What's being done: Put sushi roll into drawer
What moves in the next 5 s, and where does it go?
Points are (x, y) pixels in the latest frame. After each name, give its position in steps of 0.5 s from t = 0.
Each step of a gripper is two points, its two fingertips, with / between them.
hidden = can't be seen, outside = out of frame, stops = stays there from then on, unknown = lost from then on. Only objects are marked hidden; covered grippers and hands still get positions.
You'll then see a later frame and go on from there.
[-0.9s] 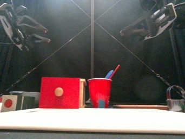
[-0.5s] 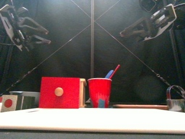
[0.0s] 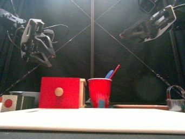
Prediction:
green toy sushi roll: (18, 103) (18, 103) (18, 103) (18, 103) (16, 103) (16, 102) (18, 83) (28, 68) (49, 63) (60, 66) (62, 73)
left gripper: (54, 57)/(51, 66) (32, 66)/(26, 74) (33, 78)/(20, 88) (29, 94)/(12, 99) (29, 106)/(13, 104) (29, 99)/(17, 99) (28, 81)/(18, 81) (36, 64)/(27, 65) (54, 59)/(48, 61) (63, 62)/(59, 64) (64, 73)/(61, 72)
right gripper: (120, 35)/(121, 38) (120, 35)/(121, 38) (120, 36)/(122, 39) (120, 37)/(122, 40) (120, 37)/(122, 40) (120, 37)/(122, 40) (121, 38)/(122, 41) (121, 38)/(122, 41) (121, 39)/(122, 42) (121, 40)/(123, 43) (122, 41)/(123, 43)

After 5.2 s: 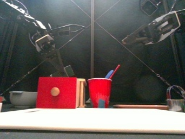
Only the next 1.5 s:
left gripper: (65, 77)/(61, 76) (65, 75)/(62, 75) (65, 74)/(62, 75) (65, 65)/(62, 66)

